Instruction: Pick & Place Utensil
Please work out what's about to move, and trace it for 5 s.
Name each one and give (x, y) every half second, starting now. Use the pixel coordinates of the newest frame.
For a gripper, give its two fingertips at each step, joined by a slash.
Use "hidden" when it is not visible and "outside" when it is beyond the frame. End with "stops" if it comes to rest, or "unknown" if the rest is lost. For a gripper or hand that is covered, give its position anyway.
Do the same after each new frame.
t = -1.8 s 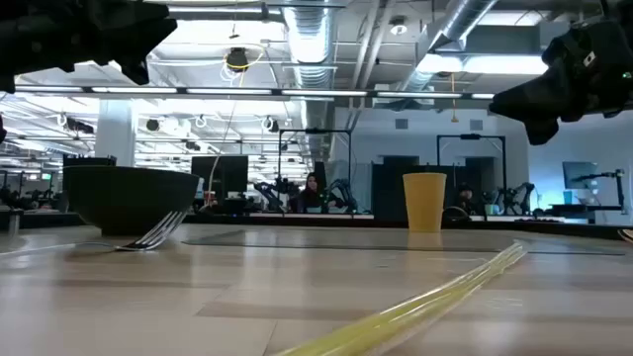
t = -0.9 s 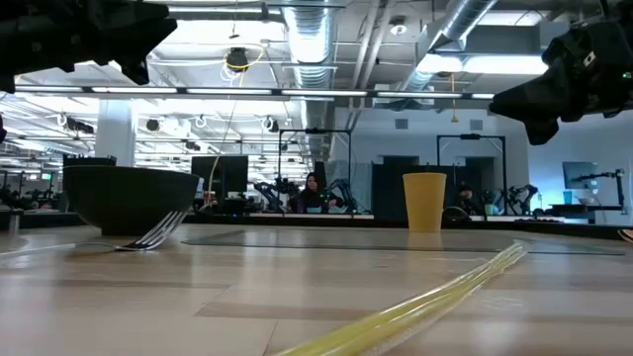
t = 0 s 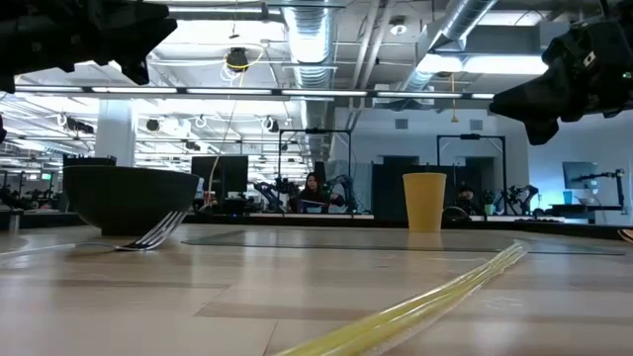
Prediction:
dark bowl: (131, 199) (131, 199) (131, 199) (131, 199) (131, 199) (131, 199) (131, 199) (131, 199) (131, 199) (147, 182) (185, 137)
robot's left gripper: (175, 21)/(167, 11) (175, 21)/(167, 10) (175, 21)/(167, 11) (175, 21)/(167, 10) outside outside (192, 58)/(187, 46) (145, 135)/(140, 128) (118, 182)/(113, 178) (123, 181)/(123, 180) (177, 101)/(176, 100)
robot's right gripper: (493, 103)/(490, 109) (493, 103)/(490, 109) (493, 103)/(490, 109) (493, 103)/(490, 109) (493, 103)/(490, 109) (490, 84)/(487, 90) (486, 70)/(484, 76) stops

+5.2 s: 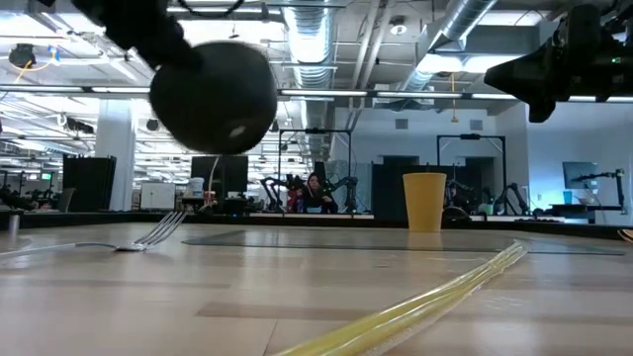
dark bowl: (214, 98) (291, 88) (328, 157) (333, 189) (353, 200) stops
robot's left gripper: (204, 58)/(204, 58) (283, 25)/(283, 24) (324, 139)/(324, 138) (331, 171)/(330, 171) (335, 166)/(334, 167) (347, 120)/(344, 119) outside outside (222, 19)/(215, 13) (218, 36)/(211, 32) (218, 36)/(211, 32)
robot's right gripper: (485, 73)/(484, 78) (485, 73)/(484, 78) (485, 73)/(484, 79) (485, 73)/(484, 79) (485, 74)/(484, 80) (487, 61)/(486, 67) (481, 40)/(479, 47) (426, 44)/(426, 51) (382, 117)/(394, 119) (388, 162)/(403, 161) (384, 149)/(398, 150)

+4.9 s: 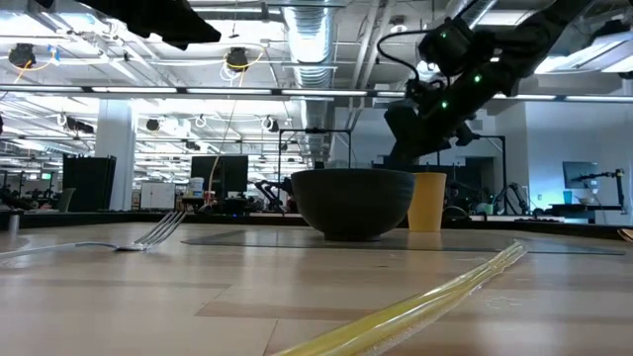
green-handled spoon: (627, 235) (627, 235) (627, 235) (627, 235) (627, 235) (627, 235) (627, 235) (627, 235) (627, 235) (623, 231) (581, 198)
robot's left gripper: (218, 36)/(211, 32) (218, 36)/(211, 31) (218, 36)/(211, 32) (218, 36)/(211, 31) (219, 34)/(212, 29) (225, 21)/(219, 18) (231, 31)/(227, 28) stops
robot's right gripper: (388, 156)/(403, 156) (373, 138)/(387, 139) (441, 119)/(457, 122) (513, 102)/(533, 114) outside outside outside outside outside outside (625, 199)/(625, 200)

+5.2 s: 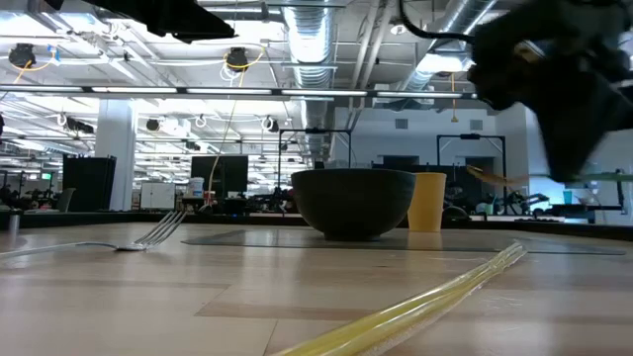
green-handled spoon: (554, 178) (453, 120) (418, 124) (385, 136) (372, 150) (362, 162) (362, 170) (367, 178) (372, 180) stops
robot's left gripper: (232, 32)/(229, 29) (232, 32)/(229, 29) (232, 32)/(229, 29) (232, 32)/(228, 29) (236, 45)/(226, 40) (279, 128)/(272, 129) (284, 134)/(278, 134) (284, 131)/(279, 131) (273, 49)/(267, 43) (184, 102)/(174, 86) (85, 201)/(78, 191)
robot's right gripper: (558, 180)/(559, 180) (438, 129)/(439, 130) (404, 130)/(406, 131) (372, 147)/(373, 148) (372, 173)/(373, 174) (343, 170)/(344, 171) (340, 170)/(350, 178) (315, 137)/(323, 148) (308, 72)/(311, 81) (338, 52)/(339, 53) (357, 16)/(357, 16)

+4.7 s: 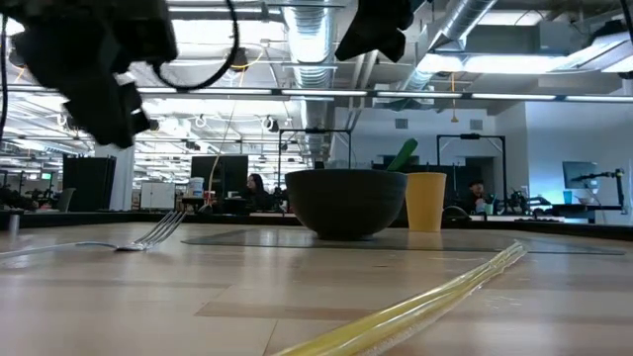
green-handled spoon: (372, 180) (372, 180) (372, 180) (372, 180) (372, 180) (372, 180) (371, 179) (369, 176) (366, 173) (361, 174) (356, 175)
red-handled metal fork: (87, 242) (87, 242) (93, 242) (111, 223) (170, 145) (242, 76) (271, 148) (281, 168) (290, 184) (293, 183) (297, 182)
robot's left gripper: (128, 146)/(118, 131) (77, 232)/(75, 225) (87, 256)/(85, 251) (116, 243)/(116, 243) (196, 120)/(196, 120) (259, 84)/(259, 84) (300, 132)/(301, 132) (313, 156)/(313, 155) (317, 177)/(317, 176) (318, 182)/(318, 181) (324, 180)/(327, 175)
robot's right gripper: (338, 56)/(338, 57) (367, 21)/(367, 21) (353, 23)/(353, 23) (354, 31)/(354, 31) (358, 38)/(358, 38) (365, 53)/(365, 53) (378, 78)/(378, 78) stops

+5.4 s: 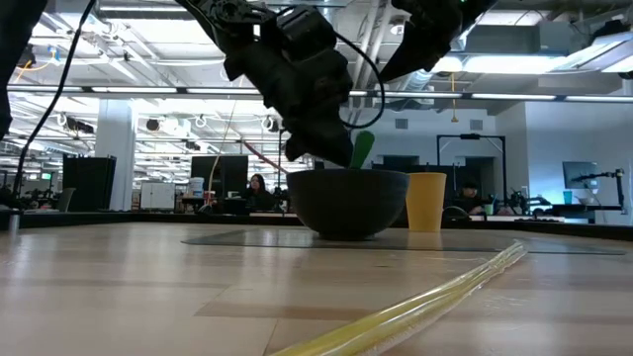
yellow cup: (424, 202) (424, 202) (424, 202) (424, 202) (424, 202) (424, 202) (425, 201) (425, 197) (424, 175) (429, 161) (440, 176)
robot's left gripper: (348, 161)/(351, 156) (343, 69)/(344, 61) (278, 36)/(277, 27) (238, 80)/(235, 72) (230, 96)/(227, 88) stops
robot's right gripper: (379, 79)/(379, 79) (377, 101)/(377, 101) (388, 74)/(388, 74) (377, 106)/(377, 106) (384, 140)/(386, 140) (397, 149)/(406, 149) (397, 170)/(408, 169) (408, 190)/(414, 188) (405, 153)/(406, 153) (416, 124)/(416, 124) (423, 171)/(424, 171)

